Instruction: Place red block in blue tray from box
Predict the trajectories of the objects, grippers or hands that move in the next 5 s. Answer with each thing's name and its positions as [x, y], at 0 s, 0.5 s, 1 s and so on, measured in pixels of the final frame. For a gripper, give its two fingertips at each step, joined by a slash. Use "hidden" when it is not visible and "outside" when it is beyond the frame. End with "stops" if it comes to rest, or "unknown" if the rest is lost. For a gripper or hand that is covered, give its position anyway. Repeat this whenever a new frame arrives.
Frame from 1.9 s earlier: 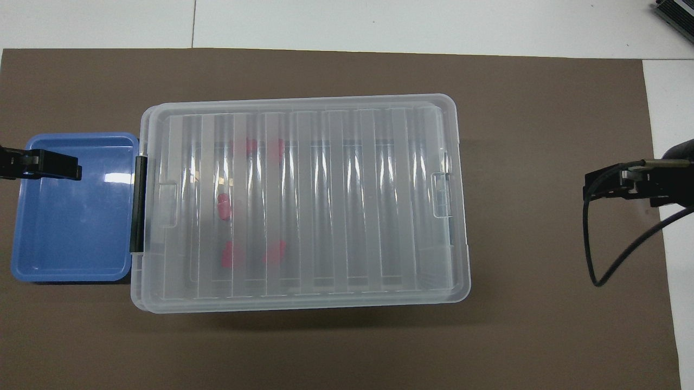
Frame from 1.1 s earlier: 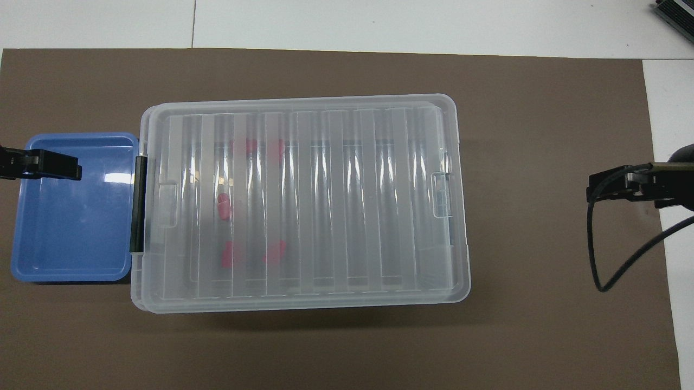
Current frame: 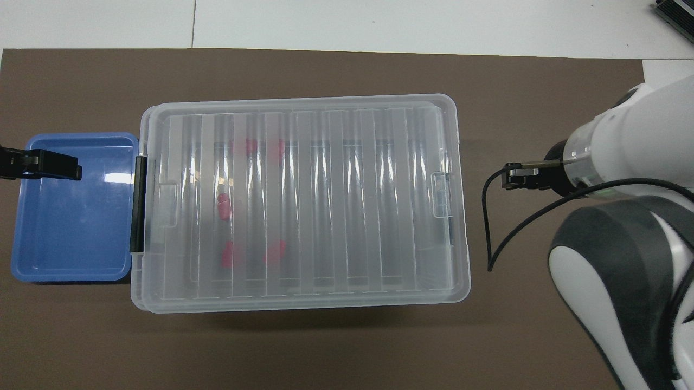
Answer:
clear plastic box lid: [301, 203] [301, 203] [301, 203] [301, 203] [301, 203] [306, 202] [335, 202] [356, 201] [375, 200] [393, 200] [408, 200]
robot's right gripper: [547, 183]/[512, 182] [480, 176]/[480, 176] [441, 181]/[440, 181] [469, 179]/[437, 177] [485, 190]/[439, 186] [499, 189]/[454, 188] [523, 184]/[479, 185] [551, 180]/[507, 182] [564, 180]/[520, 180] [586, 181]/[542, 182] [600, 181]/[555, 182]

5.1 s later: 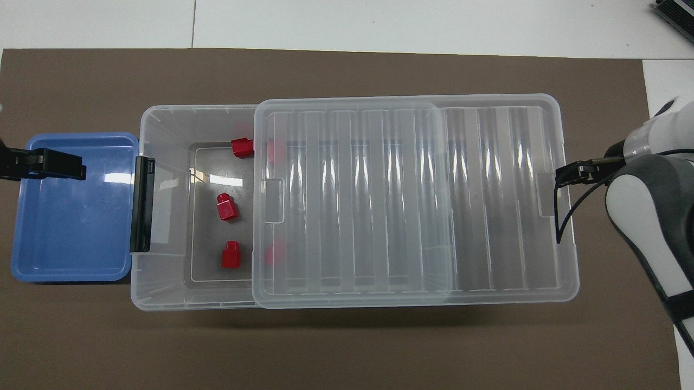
red block: [226, 206] [226, 206] [226, 206] [226, 206] [226, 206] [226, 206] [226, 206] [226, 206] [226, 206] [224, 198] [207, 191]
robot's left gripper: [79, 171]/[18, 174] [160, 168]/[110, 187] [226, 187]/[183, 202] [236, 196]/[193, 204] [236, 199]/[195, 204] [238, 203]/[199, 210] [242, 203]/[205, 214] [239, 206]/[211, 215] [233, 209]/[220, 213] [230, 201]/[216, 205] [214, 191]/[198, 196]
robot's right gripper: [603, 181]/[559, 182] [614, 182]/[570, 183] [615, 181]/[570, 183] [622, 176]/[576, 177] [654, 171]/[603, 169] [649, 187]/[592, 182] [631, 188]/[573, 185] [629, 183]/[571, 181] [628, 187]/[570, 184] stops

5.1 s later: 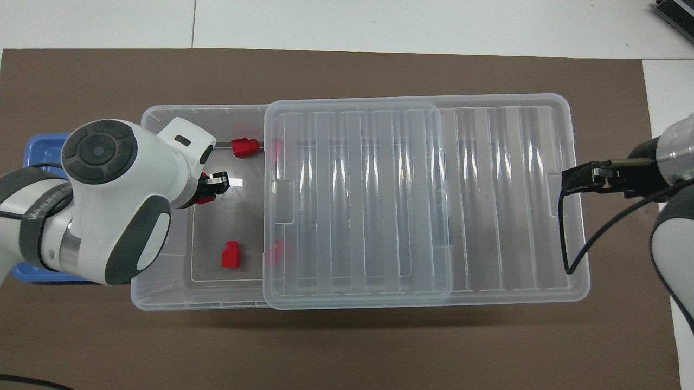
red block: [204, 191] [109, 188] [37, 190] [40, 191] [59, 196] [75, 198] [85, 200] stops
robot's left gripper: [211, 191]/[195, 195] [117, 193]/[97, 196] [27, 201]/[7, 201] [47, 199]/[29, 198] [61, 202]/[44, 202] [83, 204]/[67, 206] [92, 204]/[77, 206] [95, 205]/[80, 207] [106, 201]/[67, 204] [75, 186]/[28, 188] [67, 180]/[12, 178]
robot's right gripper: [624, 191]/[567, 188] [624, 191]/[567, 189] [624, 191]/[567, 189] [631, 188]/[574, 184] [638, 184]/[581, 179] [636, 184]/[579, 180] [635, 184]/[578, 180] [633, 184]/[578, 180] [620, 172]/[593, 170] [605, 166]/[595, 165] [592, 175]/[591, 175]

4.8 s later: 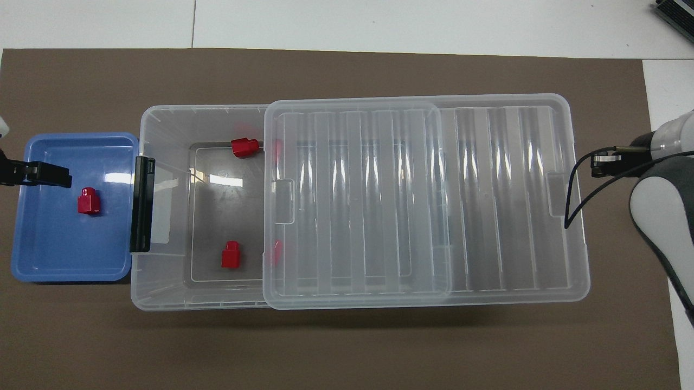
clear plastic box lid: [424, 200] [423, 200] [416, 200] [384, 201] [363, 202] [354, 203] [354, 203] [354, 203] [343, 203] [319, 203] [302, 203]
robot's left gripper: [64, 180]/[11, 180] [69, 181]/[13, 178] [103, 197]/[47, 199] [83, 203]/[23, 206] [81, 204]/[20, 207] stops
robot's right gripper: [595, 171]/[595, 171] [588, 176]/[588, 176] [569, 176]/[569, 176] [543, 176]/[542, 176] [511, 180]/[511, 180] [486, 185]/[485, 185] [515, 172]/[514, 172] [521, 182]/[520, 182] [502, 189]/[501, 189] [479, 195]/[479, 195] [465, 198]/[464, 198]

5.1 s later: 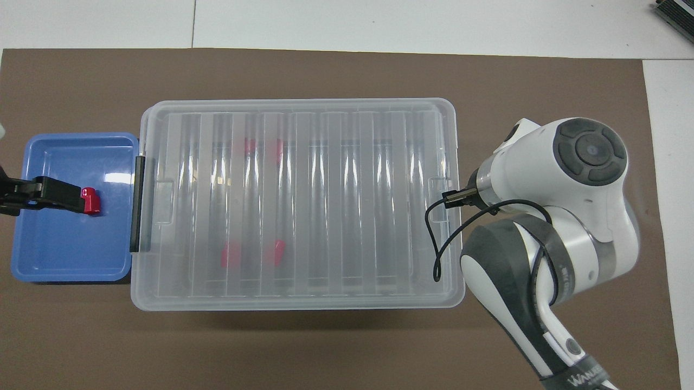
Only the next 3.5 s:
robot's right gripper: [464, 198]/[463, 198] [463, 199]/[463, 199] [480, 192]/[480, 192] [523, 188]/[523, 188] [587, 186]/[550, 186] [636, 182]/[577, 180] [643, 183]/[582, 182] [641, 184]/[581, 183]

